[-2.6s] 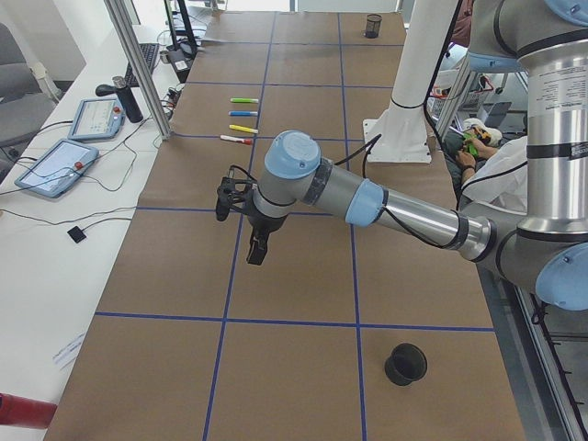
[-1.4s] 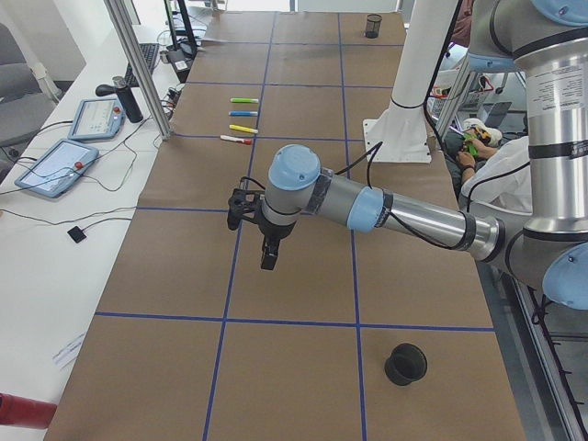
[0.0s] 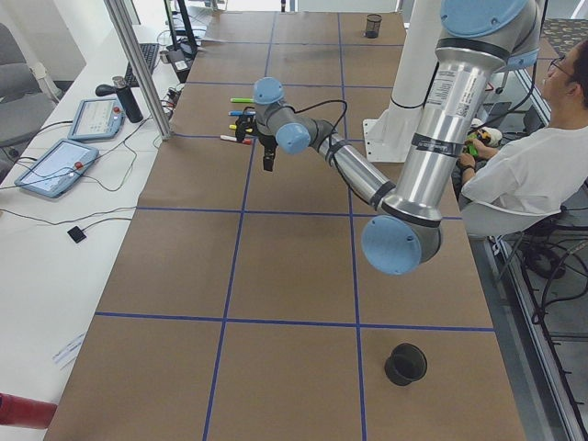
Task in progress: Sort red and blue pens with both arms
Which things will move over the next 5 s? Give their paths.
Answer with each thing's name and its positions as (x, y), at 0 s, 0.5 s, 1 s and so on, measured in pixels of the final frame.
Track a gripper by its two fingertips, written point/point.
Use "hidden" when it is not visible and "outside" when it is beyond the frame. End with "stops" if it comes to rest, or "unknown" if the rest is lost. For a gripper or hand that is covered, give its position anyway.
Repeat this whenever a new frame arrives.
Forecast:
robot's left gripper: (269, 171)/(273, 149) (257, 152)/(262, 135) (246, 147)/(253, 134) (245, 143)/(252, 133) (243, 144)/(248, 135) (243, 145)/(247, 139) (244, 142)/(246, 140) (241, 132)/(241, 132) (243, 137)/(244, 136) (245, 144)/(251, 134) (242, 145)/(248, 136)
robot's right gripper: (282, 16)/(282, 12) (283, 20)/(282, 16) (282, 23)/(280, 18) (282, 26)/(280, 20) (283, 29)/(281, 23) (284, 30)/(282, 25) stops

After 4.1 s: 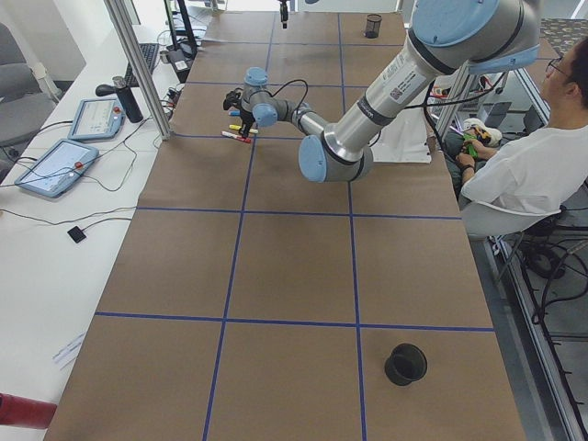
white marker with red cap: (236, 137) (236, 137) (236, 137) (236, 135) (233, 134) (227, 161) (221, 188) (221, 226) (229, 277) (243, 297) (263, 291)
robot's left gripper: (244, 139)/(245, 137) (245, 144)/(251, 134) (242, 145)/(248, 136) (246, 143)/(248, 140) (241, 131)/(243, 129) (237, 137)/(239, 134) (237, 175)/(238, 171) (230, 240)/(232, 236) (239, 294)/(241, 289) (259, 304)/(260, 298) (282, 292)/(282, 286)
robot's right gripper: (284, 32)/(282, 26) (284, 33)/(282, 27) (285, 34)/(283, 28) (285, 35)/(283, 29) (285, 36)/(283, 30) (283, 36)/(281, 30) (277, 39)/(276, 33) (270, 44)/(270, 38) (261, 59)/(263, 52) (254, 81)/(257, 73) (247, 97)/(250, 89)

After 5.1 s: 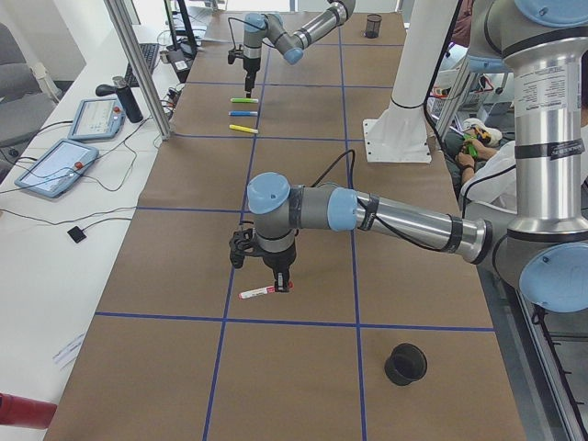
white marker with red cap: (266, 290) (281, 286) (288, 288) (294, 290) (301, 293) (312, 304) (324, 315) (348, 329) (381, 336) (414, 348) (420, 355)
blue marker: (243, 114) (243, 114) (243, 114) (243, 114) (243, 112) (241, 103) (239, 94) (246, 74) (257, 62) (267, 46) (272, 36)
robot's left gripper: (284, 291)/(284, 286) (300, 286)/(300, 280) (315, 285)/(314, 279) (319, 285)/(317, 279) (319, 287)/(317, 281) (328, 293)/(326, 287) (341, 302)/(339, 296) (368, 321)/(365, 315) (402, 329)/(398, 322) (435, 345)/(431, 338) (446, 343)/(441, 337)
robot's right gripper: (247, 99)/(250, 90) (250, 109)/(252, 100) (250, 113)/(252, 106) (249, 118)/(251, 110) (250, 118)/(252, 112) (251, 116)/(252, 114) (247, 102)/(247, 101) (254, 78)/(255, 77) (267, 65)/(268, 64) (275, 48)/(276, 48) (282, 41)/(283, 41)

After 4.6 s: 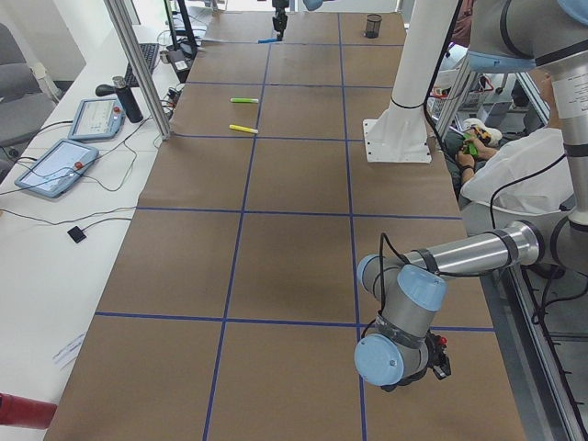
white marker with red cap: (424, 352) (419, 356) (413, 359) stops
blue marker: (269, 40) (273, 34) (277, 27) (283, 21) (297, 15) (311, 9) (327, 4) (347, 4) (366, 4) (376, 7) (376, 12)
robot's left gripper: (441, 346)/(437, 339) (445, 344)/(440, 338) (445, 354)/(429, 332) (409, 376)/(388, 341) (342, 366)/(328, 329) (283, 332)/(279, 297) (256, 294)/(256, 261) (249, 271)/(250, 240) (246, 262)/(248, 231) (246, 256)/(249, 225) (247, 251)/(251, 220)
robot's right gripper: (278, 44)/(280, 44) (283, 40)/(284, 39) (285, 34)/(287, 33) (288, 26)/(289, 25) (292, 15)/(293, 14) (308, 13)/(308, 11) (333, 6)/(333, 4) (355, 2)/(355, 1) outside (381, 1)/(381, 0) (381, 5)/(381, 4)

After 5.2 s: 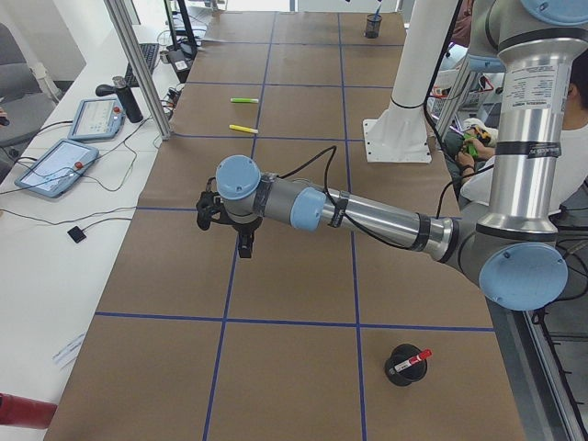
robot's left gripper: (248, 251)/(251, 220) (248, 253)/(251, 222) (252, 259)/(254, 228) (254, 263)/(258, 232) (248, 285)/(255, 254) (247, 282)/(254, 252) (246, 277)/(254, 248) (246, 276)/(254, 246) (246, 275)/(254, 245) stops
robot's right gripper: (380, 6)/(380, 5) (368, 10)/(369, 8) (338, 15)/(338, 11) (310, 13)/(309, 7) (297, 6)/outside stops

